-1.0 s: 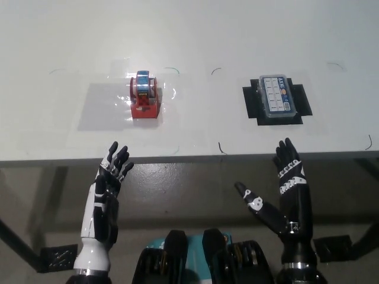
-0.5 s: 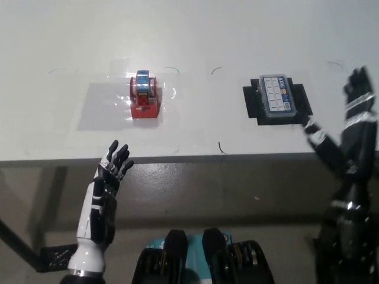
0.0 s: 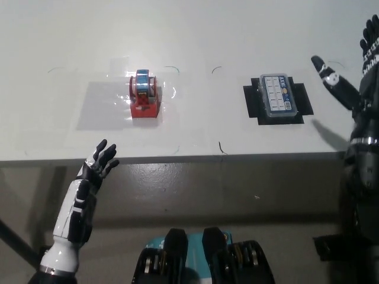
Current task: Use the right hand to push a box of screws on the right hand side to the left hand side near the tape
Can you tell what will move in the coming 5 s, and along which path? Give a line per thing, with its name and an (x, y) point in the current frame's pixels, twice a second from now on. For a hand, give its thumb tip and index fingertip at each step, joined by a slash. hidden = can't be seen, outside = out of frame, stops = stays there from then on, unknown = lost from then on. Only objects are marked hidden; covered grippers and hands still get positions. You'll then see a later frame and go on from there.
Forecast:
clear plastic screw box: (277, 96) (277, 96) (277, 96) (277, 96) (277, 96) (262, 97) (225, 104) (207, 108) (202, 109) stops
left hand: (85, 183)/(105, 141) (84, 185)/(106, 141) (82, 185)/(104, 142) (78, 184)/(101, 139) (76, 184)/(100, 137) (73, 181)/(98, 134) (71, 180)/(96, 133) (70, 179)/(96, 131) (69, 178)/(95, 130) (64, 172)/(91, 123) (55, 185)/(81, 137)
right hand: (314, 58)/(375, 17) (291, 44)/(339, 14) (269, 57)/(307, 36) (264, 70)/(298, 54) (263, 78)/(297, 61) (242, 85)/(277, 65) (206, 88)/(241, 71) (191, 86)/(228, 70) (187, 70)/(222, 64) (181, 69)/(216, 64) (172, 80)/(212, 62)

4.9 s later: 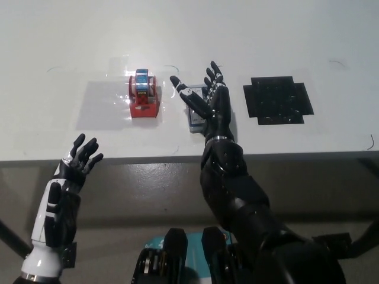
clear plastic screw box: (201, 109) (201, 109) (201, 109) (201, 109) (183, 109) (162, 109) stops
red tape dispenser: (144, 95) (144, 95) (144, 95) (144, 95) (144, 95) (134, 93) stops
left hand: (56, 184)/(82, 135) (52, 190)/(78, 141) (46, 225)/(71, 177) (49, 227)/(75, 181) (53, 227)/(80, 180) (54, 223)/(81, 176) (53, 219)/(80, 172) (56, 217)/(82, 172) (47, 186)/(71, 142) (43, 172)/(66, 130) (54, 182)/(74, 141)
right hand: (173, 78)/(213, 63) (167, 89)/(211, 59) (178, 122)/(220, 89) (179, 122)/(222, 91) (158, 117)/(200, 89) (139, 116)/(179, 90) (153, 102)/(193, 68) (214, 116)/(265, 76) (258, 181)/(297, 126) (261, 214)/(290, 152) (261, 208)/(290, 149)

